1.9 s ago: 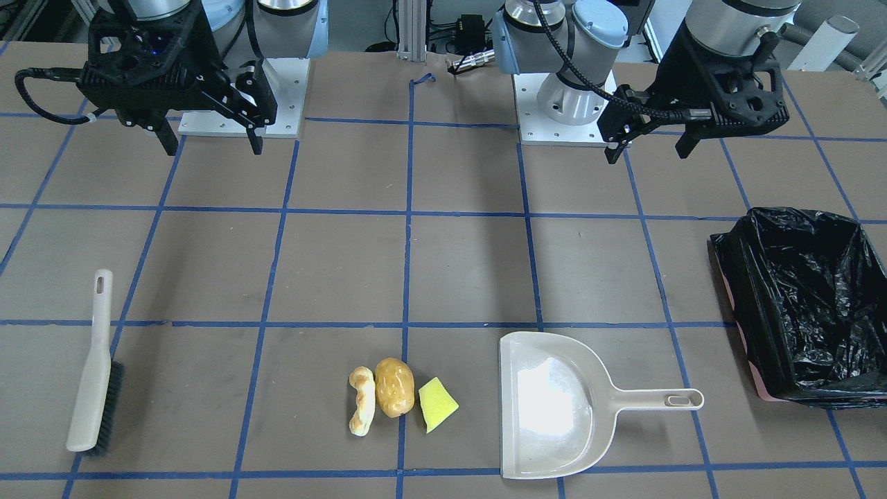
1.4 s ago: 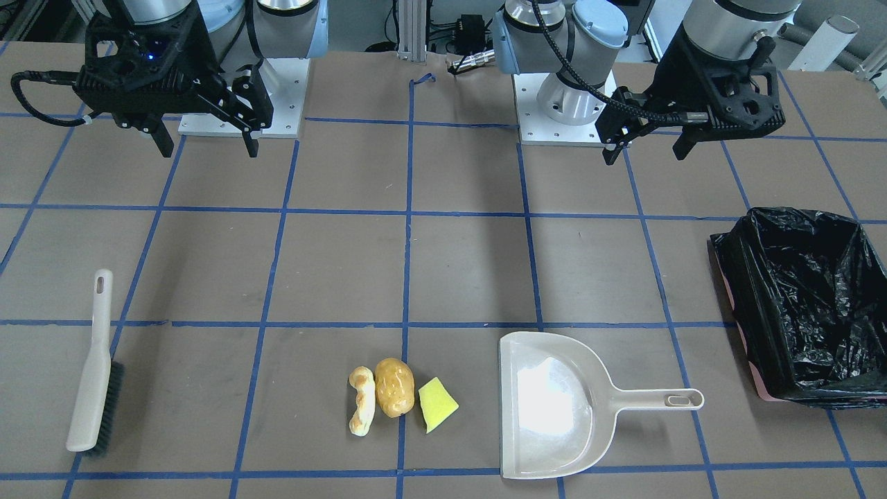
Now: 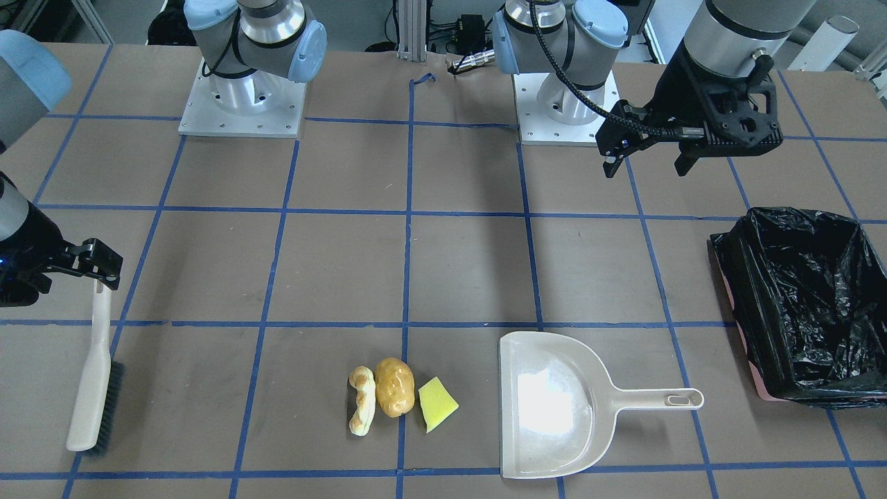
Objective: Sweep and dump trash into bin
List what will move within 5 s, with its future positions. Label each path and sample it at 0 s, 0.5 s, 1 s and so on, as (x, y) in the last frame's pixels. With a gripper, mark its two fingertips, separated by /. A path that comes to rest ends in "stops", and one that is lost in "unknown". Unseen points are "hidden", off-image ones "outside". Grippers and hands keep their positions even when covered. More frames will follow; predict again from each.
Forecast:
white hand brush: (94, 374) (94, 374) (94, 374) (94, 374) (94, 374) (94, 374) (99, 372) (137, 370) (175, 367) (212, 360) (248, 351)
robot's left gripper: (673, 175)/(608, 176) (664, 240)/(600, 234) (652, 342)/(594, 319) (671, 402)/(625, 355) (661, 398)/(644, 342) (652, 416)/(641, 359) (645, 420)/(633, 365) (658, 423)/(642, 371) (658, 421)/(644, 382) (656, 414)/(648, 393) (664, 405)/(658, 385)
robot's right gripper: (117, 285)/(54, 288) (103, 310)/(46, 320) (121, 312)/(68, 324) (129, 309)/(83, 321) (129, 306)/(86, 318) (115, 308)/(99, 311) (114, 309)/(98, 311) (147, 300)/(131, 301) (196, 301)/(180, 301) (254, 295)/(238, 294) (291, 287)/(276, 286)

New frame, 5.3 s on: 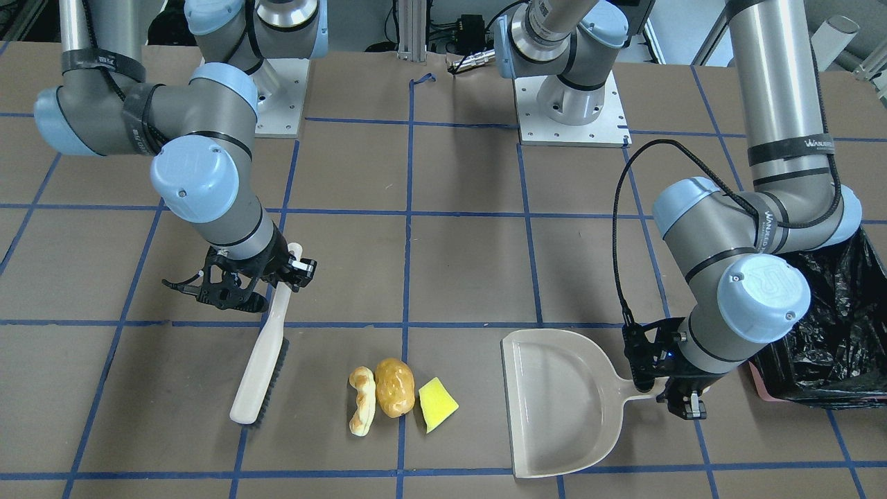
white hand brush: (268, 347) (292, 352) (317, 357) (346, 360) (385, 357) (424, 353) (460, 347) (496, 341) (509, 335) (482, 331) (340, 341)
brown potato: (395, 387) (395, 387) (395, 387) (403, 387) (437, 390) (471, 392) (502, 386) (534, 380) (548, 378) stops
pale twisted pastry: (362, 401) (362, 401) (362, 401) (370, 400) (405, 400) (441, 399) (471, 399) (501, 399) (514, 399) stops
yellow sponge wedge: (437, 403) (437, 403) (437, 403) (444, 404) (476, 409) (509, 414) (532, 417) (555, 419) (566, 421) stops
robot's left gripper: (659, 399)/(654, 379) (647, 392)/(643, 372) stops
robot's right gripper: (299, 285)/(284, 282) (322, 281)/(308, 277) (335, 287)/(321, 285) (365, 292)/(350, 291) (391, 288)/(377, 287) (434, 288)/(420, 288) (473, 285)/(459, 286) (508, 278)/(494, 279) (526, 265)/(511, 266) (499, 258)/(483, 258) (367, 259)/(349, 258)

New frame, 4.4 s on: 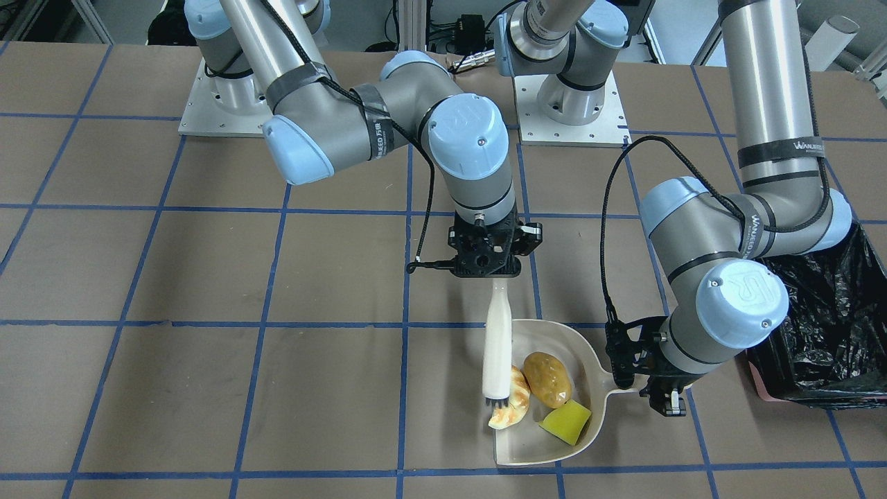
white hand brush: (499, 330) (357, 339) (216, 349) (74, 358) (74, 376) (82, 387) (87, 381) (92, 375) stops
white dustpan: (561, 391) (561, 391) (560, 392) (560, 392) (647, 353) (733, 317) (801, 296) (870, 275) (875, 266) stops
brown potato: (547, 378) (547, 379) (546, 380) (545, 381) (635, 339) (724, 301) (797, 279) (871, 256) (849, 265) (812, 278) (795, 279)
pale twisted pastry: (511, 398) (510, 399) (509, 400) (507, 401) (600, 364) (693, 330) (770, 309) (848, 289) hidden hidden hidden
yellow sponge wedge: (565, 421) (566, 423) (566, 424) (567, 425) (657, 388) (725, 359) hidden hidden hidden (870, 295) (869, 295)
robot's left gripper: (643, 394)/(639, 373) (643, 393)/(639, 373) (639, 393)/(634, 373) (646, 392)/(640, 371) (716, 354)/(707, 333) (833, 307)/(822, 287) outside outside outside outside outside
robot's right gripper: (507, 258)/(492, 258) (386, 261)/(369, 260) (230, 258)/(211, 256) (109, 283)/(90, 282) (109, 306)/(91, 306) (107, 323)/(89, 324) (108, 322)/(91, 322) (122, 312)/(106, 312) (121, 309)/(106, 309) (116, 308)/(100, 307) (121, 310)/(88, 308)

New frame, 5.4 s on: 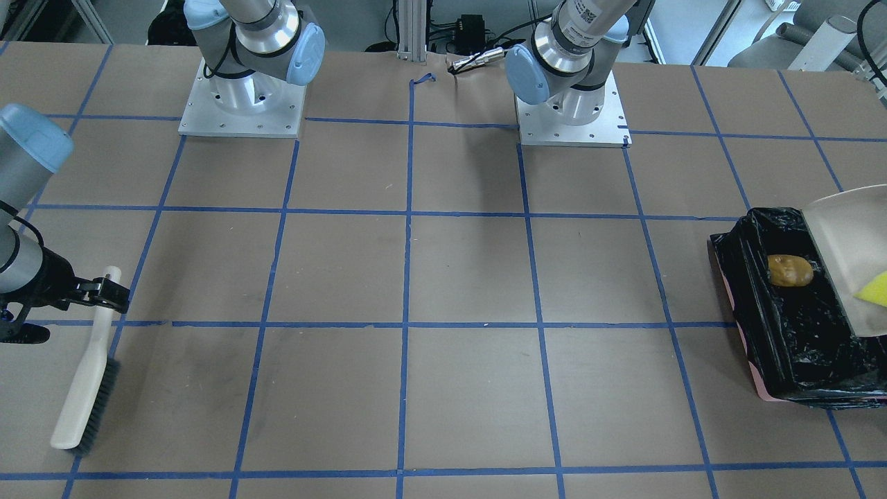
white dustpan: (886, 255) (867, 246) (863, 242) (822, 266) (743, 319) (663, 371) (624, 390) (599, 396) (575, 401) (566, 398) (564, 389)
yellow sponge wedge: (879, 290) (835, 291) (802, 293) (786, 294) (786, 294) (786, 294) (786, 294) (786, 294) (786, 294) hidden hidden
robot's left gripper: outside outside outside outside outside (790, 368)/(781, 345) (681, 414)/(675, 392) (670, 427)/(666, 406) (654, 421)/(652, 400) (648, 409)/(646, 389) (647, 403)/(645, 382)
robot's right gripper: (126, 308)/(72, 305) (123, 308)/(68, 305) (114, 294)/(50, 294) (168, 226)/(96, 231) (232, 184)/(159, 184) (242, 188)/(169, 188) (244, 194)/(171, 194) stops

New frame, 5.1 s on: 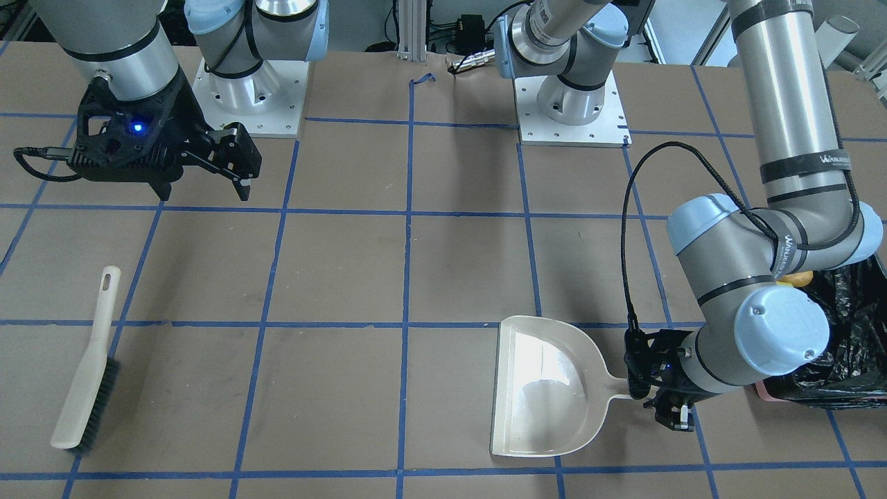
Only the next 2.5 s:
robot's left gripper: (647, 404)/(644, 382) (658, 412)/(646, 360) (687, 352)/(651, 300) (711, 234)/(647, 205) (641, 191)/(579, 184) (621, 186)/(554, 184)

